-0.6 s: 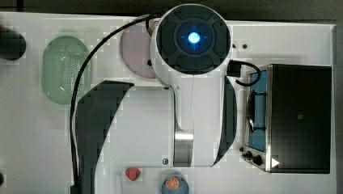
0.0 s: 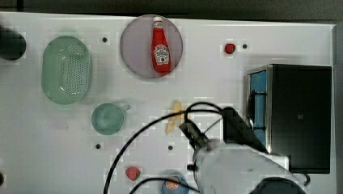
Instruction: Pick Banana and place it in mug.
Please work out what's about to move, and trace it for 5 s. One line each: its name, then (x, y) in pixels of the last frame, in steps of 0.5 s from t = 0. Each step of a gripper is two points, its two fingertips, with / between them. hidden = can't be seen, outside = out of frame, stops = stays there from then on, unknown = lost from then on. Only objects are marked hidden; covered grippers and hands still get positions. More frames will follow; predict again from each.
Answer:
yellow peeled banana: (176, 117) hidden hidden hidden hidden hidden hidden hidden hidden (105, 123) (108, 121)
robot gripper: (189, 152)/(211, 152) (176, 131)/(199, 131) (169, 121)/(191, 117) (171, 120)/(185, 113) (175, 119)/(183, 115) (178, 120)/(187, 116) (187, 128)/(198, 123) (159, 133)/(170, 128) (105, 136)/(115, 132) (98, 127)/(107, 122) (102, 123)/(111, 118)

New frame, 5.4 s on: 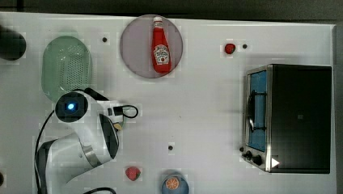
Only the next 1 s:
robot gripper: (104, 122)/(114, 116) (97, 126)/(116, 120) (95, 129)/(123, 128)

